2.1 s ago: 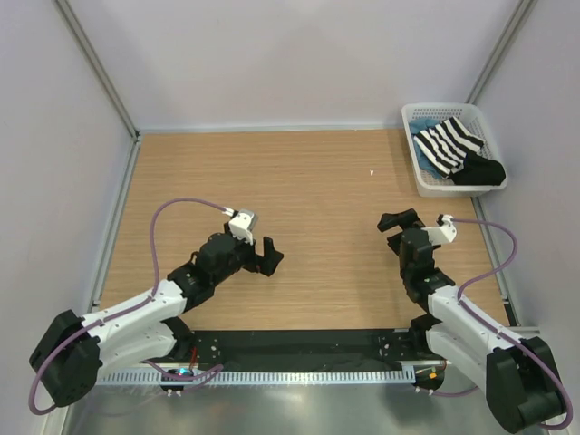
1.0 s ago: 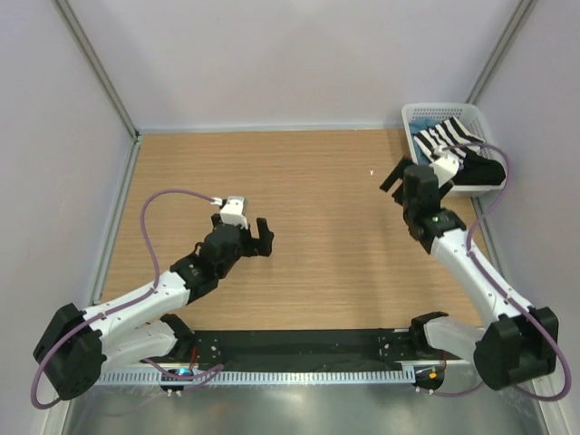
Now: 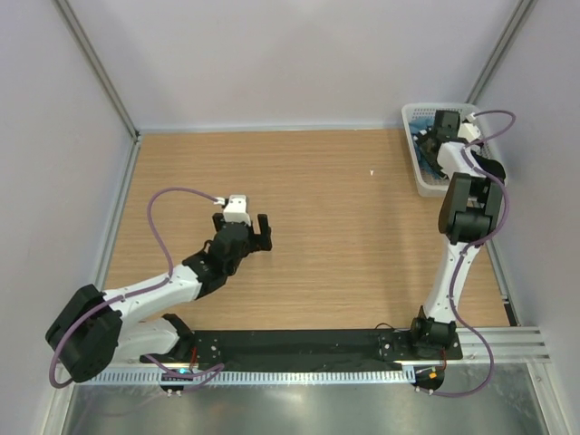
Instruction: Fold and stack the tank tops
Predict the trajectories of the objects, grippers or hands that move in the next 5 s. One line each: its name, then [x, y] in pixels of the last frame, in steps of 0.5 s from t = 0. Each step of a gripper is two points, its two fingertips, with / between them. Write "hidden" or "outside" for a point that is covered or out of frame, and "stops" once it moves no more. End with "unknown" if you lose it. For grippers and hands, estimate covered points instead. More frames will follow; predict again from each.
blue tank top: [431, 147] [431, 147] [431, 147] [431, 147] [431, 147] [430, 145] [443, 134] [428, 121] [380, 140] [427, 163] [418, 179]
black and white striped tank top: [448, 147] [446, 147] [445, 148] [445, 150] [445, 150] [449, 152] hidden [489, 57] [416, 88] [449, 113] hidden
robot's right gripper: [422, 147]/[434, 163] [437, 139]/[437, 139] [435, 93]/[444, 102] [444, 115]/[463, 141] [426, 132]/[441, 155] [430, 152]/[431, 152] [474, 96]/[475, 99] [472, 77]/[474, 80] [419, 103]/[422, 105] [442, 114]/[460, 138] [431, 153]/[451, 174]

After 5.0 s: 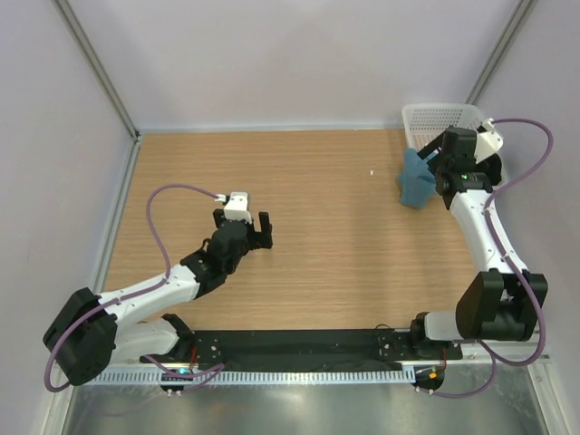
blue tank top: [418, 179] [417, 179] [405, 178] [374, 184] [342, 227] [342, 227] [342, 228] [338, 229] [295, 231] stops
robot's left gripper: [241, 222]/[270, 224] [241, 222]/[270, 224] [241, 222]/[270, 224] [237, 221]/[267, 223] [245, 224]/[274, 228] [301, 217]/[327, 225] [325, 228]/[349, 237] [312, 233]/[313, 234] [214, 214]/[233, 205] [238, 224]/[251, 219] [254, 248]/[268, 245]
robot's right gripper: [429, 152]/[450, 174] [423, 170]/[437, 183] [429, 154]/[429, 154] [392, 118]/[394, 120] [361, 186]/[379, 195] [387, 221]/[395, 226] [387, 226]/[396, 232] [385, 226]/[394, 232] [349, 235]/[360, 239] [339, 235]/[351, 237] [346, 244]/[358, 245]

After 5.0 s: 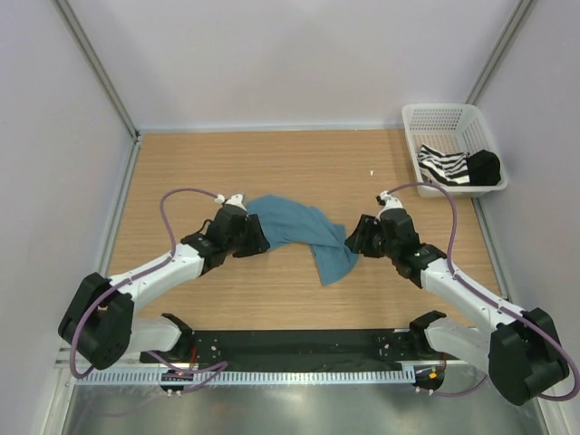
blue tank top: [295, 231] [295, 231] [293, 230] [286, 224] [278, 224] [280, 229] [283, 236] stops
robot's left gripper: [254, 247]/[268, 244] [259, 250]/[273, 247] [264, 245]/[264, 245] [240, 221]/[240, 221] [237, 218]/[237, 218] [240, 236]/[240, 236] [241, 254]/[241, 254] [234, 241]/[249, 233] [229, 251]/[245, 242] [232, 262]/[247, 254] [237, 266]/[251, 259]
robot's right gripper: [346, 242]/[358, 244] [344, 259]/[356, 260] [339, 270]/[353, 269] [352, 230]/[352, 230] [345, 237]/[345, 237] [333, 244]/[333, 244] [344, 234]/[344, 234] [341, 230]/[356, 231] [341, 244]/[354, 246] [338, 248]/[348, 250] [336, 249]/[347, 251]

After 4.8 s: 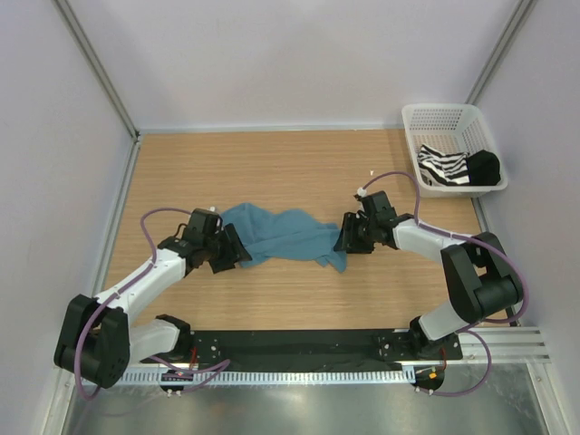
robot's left gripper: [236, 265]/[251, 258] [237, 266]/[251, 259] [239, 266]/[252, 259] [242, 265]/[252, 260] [239, 264]/[250, 259] [249, 257]/[250, 256] [241, 217]/[241, 217] [243, 246]/[243, 245] stops
robot's right gripper: [336, 249]/[347, 251] [338, 250]/[348, 252] [344, 254]/[344, 254] [348, 248]/[348, 248] [347, 249]/[347, 249] [347, 249]/[347, 249] [350, 216]/[350, 216] [340, 256]/[340, 256] [331, 260]/[337, 262] [328, 263]/[336, 265] [328, 264]/[330, 264]

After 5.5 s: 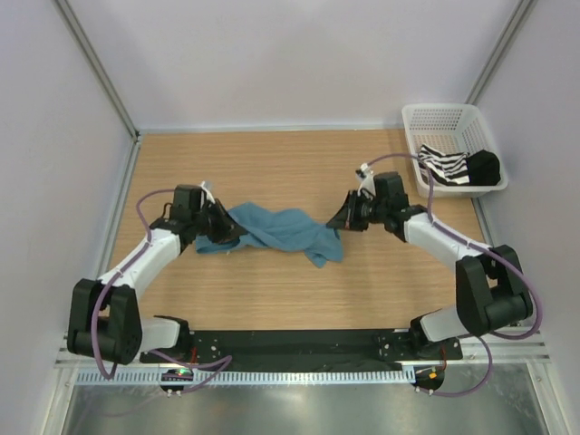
blue tank top: [275, 231] [280, 202] [273, 231] [286, 252] [296, 232] [297, 205] stops
robot's left gripper: [246, 232]/[246, 232] [244, 174]/[244, 174] [202, 200]/[202, 201] [245, 193]/[245, 193] [263, 167]/[271, 158] [238, 178]/[260, 166] [233, 199]/[255, 193] [241, 200]/[241, 200] [227, 178]/[227, 177] [218, 167]/[218, 167] [208, 182]/[226, 173]
robot's right gripper: [329, 225]/[329, 225] [342, 162]/[342, 162] [368, 194]/[368, 194] [350, 177]/[350, 177] [348, 152]/[353, 155] [354, 168]/[362, 172] [340, 221]/[355, 222] [354, 242]/[369, 243] [356, 253]/[359, 254] [360, 253]/[360, 253] [362, 254]/[365, 254]

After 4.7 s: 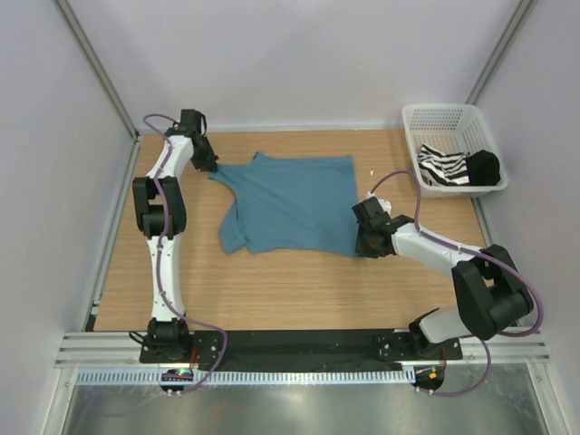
robot's left gripper: [215, 171]/[217, 169] [208, 194]/[227, 183] [233, 238]/[251, 234] [240, 237]/[254, 237] [243, 246]/[244, 246] [227, 228]/[227, 228] [220, 219]/[220, 218] [199, 215]/[208, 203] [200, 225]/[215, 215] [206, 240]/[216, 235] [202, 233]/[203, 232]

